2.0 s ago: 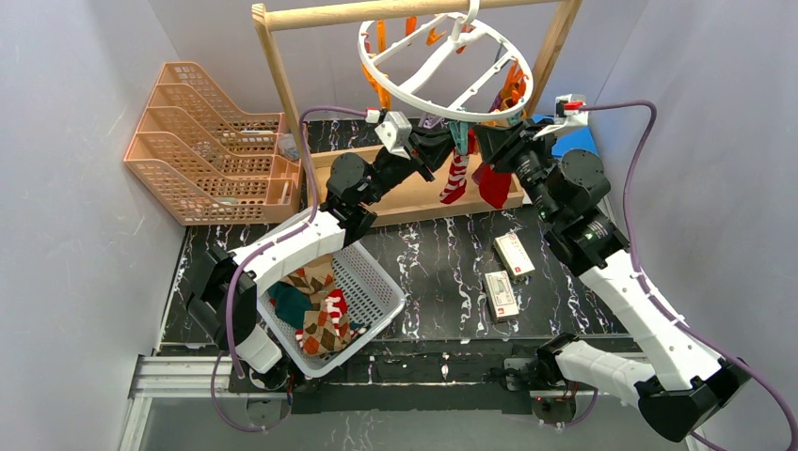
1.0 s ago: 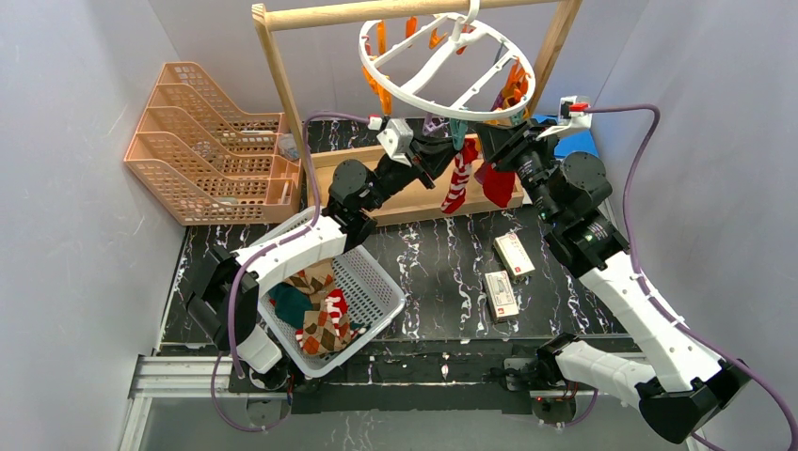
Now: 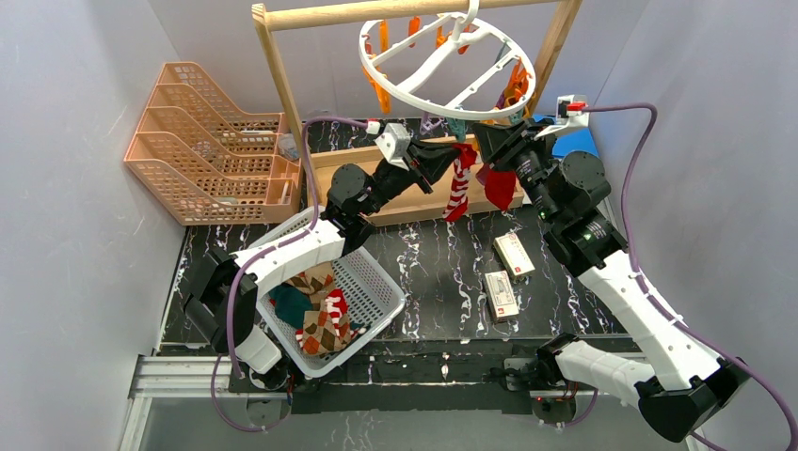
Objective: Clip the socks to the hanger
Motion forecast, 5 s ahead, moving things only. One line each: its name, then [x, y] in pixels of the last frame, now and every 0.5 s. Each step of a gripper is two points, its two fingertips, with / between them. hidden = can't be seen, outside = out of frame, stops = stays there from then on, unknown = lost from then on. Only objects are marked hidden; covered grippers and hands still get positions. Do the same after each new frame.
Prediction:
red and white striped sock: [460, 182] [455, 177] [448, 170] [459, 176] [459, 182] [458, 188] stops

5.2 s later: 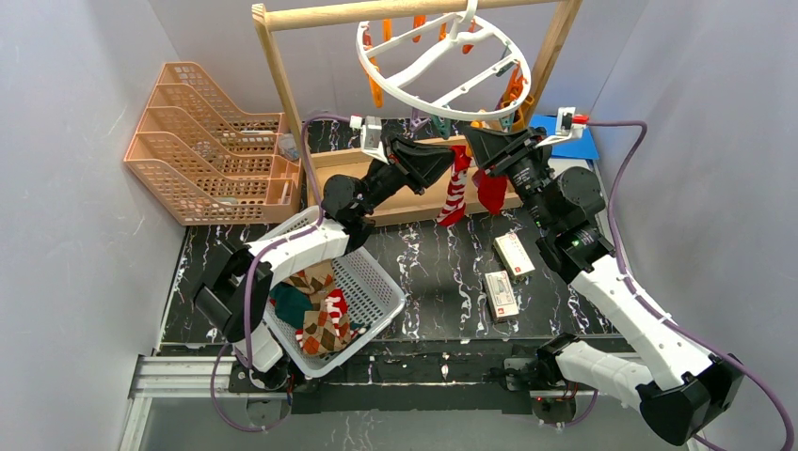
red and white striped sock: [455, 188] [457, 192] [458, 192] [461, 194] [459, 196] [449, 202] [427, 205] [409, 224] [415, 226] [418, 222] [436, 208]
robot's left gripper: [460, 149]/[461, 150] [465, 148]/[466, 150] [465, 148]/[466, 149] [464, 147]/[465, 149] [463, 149]/[464, 151] [451, 163]/[452, 165] [423, 178]/[424, 180] [407, 191]/[408, 193] [410, 192]/[412, 194] [410, 191]/[412, 194] [400, 184]/[417, 208]
robot's right gripper: [466, 126]/[472, 127] [464, 125]/[470, 126] [464, 127]/[470, 128] [462, 132]/[473, 133] [456, 138]/[479, 140] [476, 149]/[506, 148] [461, 167]/[487, 155] [425, 189]/[435, 185] [419, 195]/[427, 193] [421, 195]/[421, 195] [441, 173]/[441, 173]

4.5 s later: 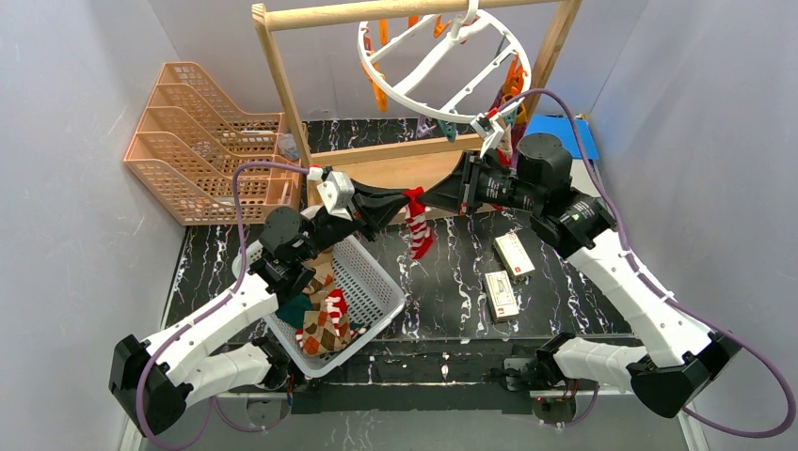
red and white striped sock: [418, 222] [436, 208] [443, 211] [446, 219] [445, 217] [437, 218] [429, 222] [430, 222] [431, 208] [432, 222] [434, 215]
robot's left gripper: [411, 192]/[412, 194] [399, 184]/[417, 210] [422, 187]/[437, 221] [436, 197]/[445, 215] [429, 186]/[438, 199] [436, 193]/[438, 196] stops
robot's right gripper: [419, 197]/[419, 197] [440, 170]/[440, 170] [446, 184]/[446, 184] [445, 182]/[445, 182] [444, 185]/[444, 185] [444, 185]/[444, 185] [452, 178]/[472, 176] [443, 177]/[462, 172] [442, 179]/[449, 178] [462, 171]/[462, 171] [462, 166]/[483, 162]

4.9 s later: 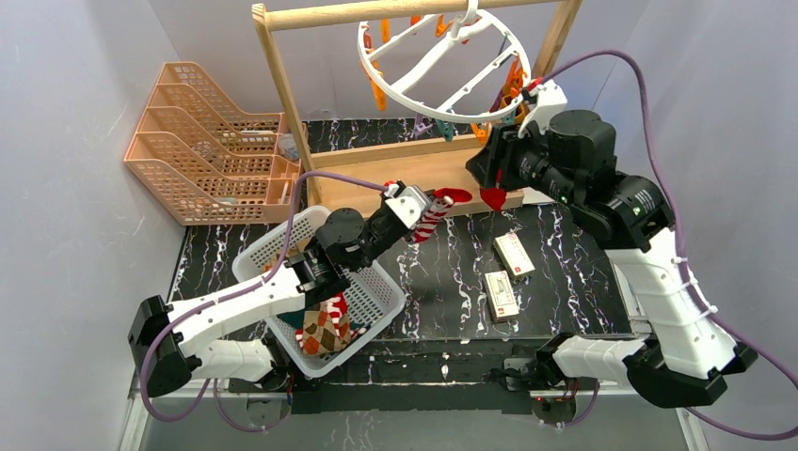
red and white striped sock: [433, 214] [436, 217] [440, 219] [439, 221] [437, 222] [434, 222] [434, 221] [440, 207] [446, 189] stops
robot's left gripper: [435, 191]/[436, 193] [442, 187]/[444, 189] [440, 188]/[442, 189] [439, 191]/[440, 192] [437, 192]/[439, 194] [436, 193]/[437, 195] [436, 193]/[437, 194] [439, 176]/[442, 177] [438, 159]/[440, 160] stops
robot's right gripper: [468, 163]/[490, 159] [488, 146]/[519, 140] [477, 142]/[512, 136] [463, 136]/[497, 132] [462, 128]/[493, 127] [468, 120]/[489, 120] stops

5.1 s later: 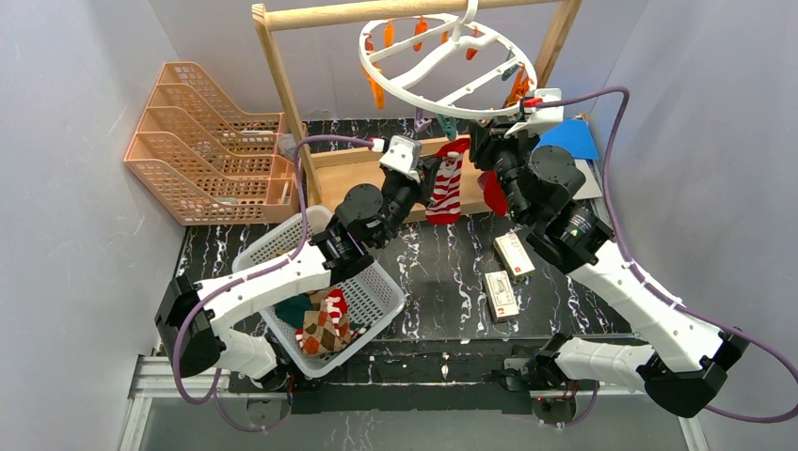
red and white striped sock: [445, 184] [444, 184] [443, 183] [441, 185] [441, 186] [439, 186] [440, 186] [435, 189] [434, 193] [441, 199] [443, 202]
robot's left gripper: [437, 155]/[439, 155] [438, 155]/[440, 156] [437, 154]/[439, 155] [440, 155]/[443, 155] [443, 155]/[445, 156] [443, 155]/[445, 156] [439, 153]/[441, 154] [430, 161]/[432, 162] [435, 165]/[437, 165] [443, 170]/[444, 171] [443, 170]/[444, 171]
robot's right gripper: [473, 121]/[484, 121] [469, 122]/[480, 121] [469, 122]/[480, 121] [465, 123]/[476, 122] stops

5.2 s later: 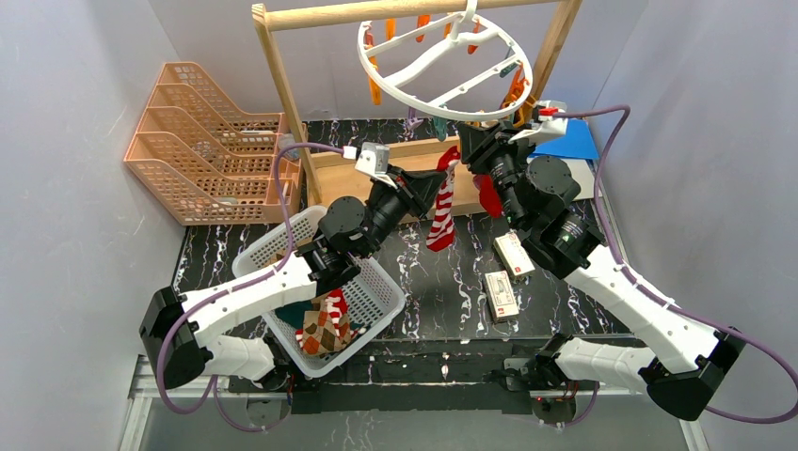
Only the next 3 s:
red and white striped sock: [443, 202] [443, 202] [444, 205] [446, 211] [449, 214] [455, 204] [465, 177]
robot's left gripper: [442, 170]/[444, 170] [441, 169]/[443, 169] [442, 169]/[444, 170] [445, 166]/[447, 166] [448, 167]/[450, 167] [448, 166]/[451, 167] [400, 174]/[436, 183]
robot's right gripper: [463, 124]/[472, 125] [461, 125]/[471, 126] [459, 126]/[469, 128] [456, 127]/[466, 129] [451, 128]/[460, 129] [438, 132]/[469, 137] [473, 143]/[507, 148]

